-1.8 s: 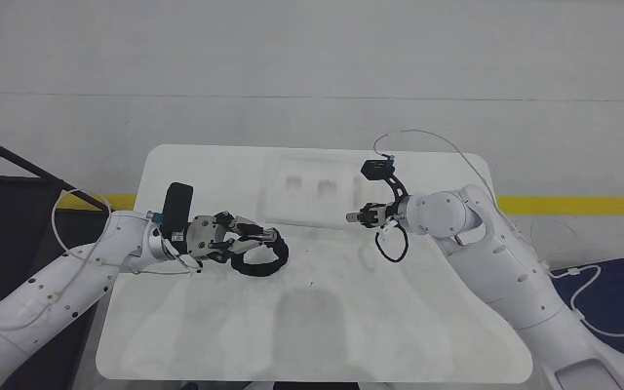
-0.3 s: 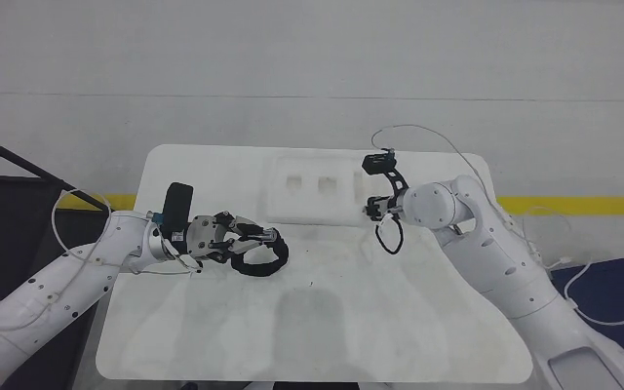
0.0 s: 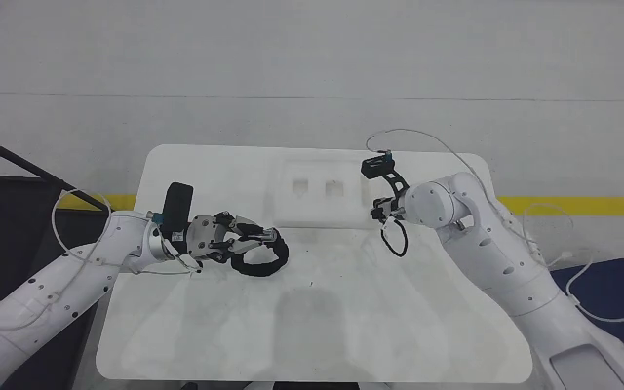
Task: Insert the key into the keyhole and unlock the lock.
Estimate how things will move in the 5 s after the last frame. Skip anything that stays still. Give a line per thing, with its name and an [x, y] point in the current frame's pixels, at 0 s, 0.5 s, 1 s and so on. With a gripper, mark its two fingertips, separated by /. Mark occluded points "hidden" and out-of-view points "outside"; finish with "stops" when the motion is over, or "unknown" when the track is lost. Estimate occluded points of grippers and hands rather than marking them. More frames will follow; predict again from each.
black chain lock: [260, 253] [260, 253] [260, 253] [260, 253] [270, 256] [280, 257] [290, 258] stops
small metal key: [371, 215] [366, 216] [346, 235] [333, 233] [335, 241] [335, 253] [333, 265] [329, 272] stops
robot's left gripper: [263, 231]/[262, 236] [263, 231]/[262, 236] [263, 231]/[262, 236] [263, 231]/[262, 236] [274, 237]/[274, 243] [299, 248]/[298, 254] [302, 244]/[301, 251] [292, 243]/[292, 249] [289, 240]/[289, 246] [286, 235]/[286, 241] [285, 251]/[284, 257]
robot's right gripper: [372, 213]/[372, 213] [366, 215]/[367, 215] [351, 233]/[351, 233] [339, 233]/[339, 233] [342, 236]/[343, 236] [340, 264]/[340, 264] [335, 274]/[335, 273] [338, 274]/[338, 273] [331, 273]/[331, 273] stops

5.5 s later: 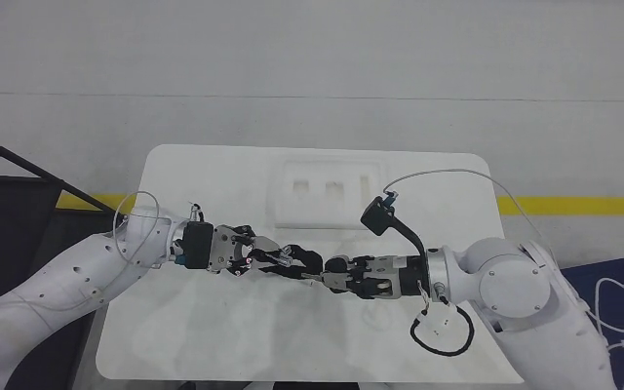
small metal key: [316, 277] [316, 277] [316, 277] [313, 275] [307, 272] [305, 270] [305, 268] [304, 266] [302, 265] [299, 263] [298, 263]
robot's right gripper: [322, 279]/[322, 278] [322, 279]/[322, 278] [322, 279]/[322, 278] [318, 281]/[319, 281] [310, 275]/[311, 274] [310, 276]/[310, 275] [309, 271]/[310, 271] [307, 272]/[307, 271] [306, 267]/[306, 266] [302, 262]/[302, 261] [298, 259]/[299, 259]

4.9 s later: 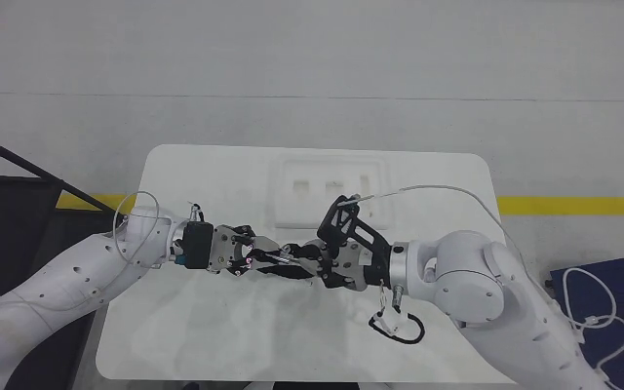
black chain lock: [287, 260] [287, 260] [282, 257] [270, 249] [273, 251] [276, 255] [278, 259] stops
small metal key: [296, 262] [303, 265] [310, 257] [310, 242] [310, 239] [310, 244] [311, 250] [313, 255] stops
robot's left gripper: [280, 252]/[279, 258] [280, 252]/[279, 258] [285, 245]/[285, 251] [279, 230]/[279, 236] [285, 233]/[285, 239] [286, 233]/[286, 239] [287, 241]/[286, 247] [291, 247]/[290, 253] stops
robot's right gripper: [299, 261]/[299, 260] [293, 268]/[305, 245] [319, 314]/[336, 238] [317, 339]/[327, 251] [311, 338]/[322, 250] [309, 337]/[320, 250] [314, 329]/[327, 240] [327, 312]/[333, 227] [319, 275]/[322, 239] [320, 269]/[321, 246] [314, 268]/[315, 258]

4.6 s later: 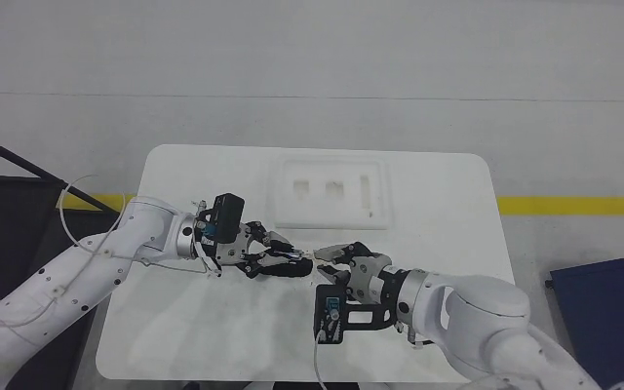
black chain lock: [281, 261] [281, 262] [280, 263] [280, 264] [280, 266] [280, 266] [283, 267] [285, 275] [283, 283] [281, 286] [279, 289]
small metal key: [314, 256] [314, 258] [313, 261] [312, 263] [310, 264] [309, 260] [314, 258] [324, 272] [329, 287] [328, 298] [328, 309]
robot's left gripper: [293, 249]/[292, 255] [293, 249]/[292, 255] [293, 251]/[292, 257] [293, 252]/[292, 258] [293, 253]/[292, 259] [291, 250]/[290, 256] [287, 243]/[287, 249] [309, 261]/[309, 267] [306, 212]/[294, 277] [256, 136]/[255, 215] [251, 129]/[251, 211]
robot's right gripper: [319, 267]/[321, 248] [313, 269]/[314, 258] [307, 273]/[308, 263] [303, 268]/[305, 261] [300, 270]/[302, 264] [299, 266]/[300, 259] [311, 297]/[331, 226] [327, 304]/[349, 227] [332, 296]/[352, 219] [340, 247]/[362, 169] [339, 234]/[366, 157]

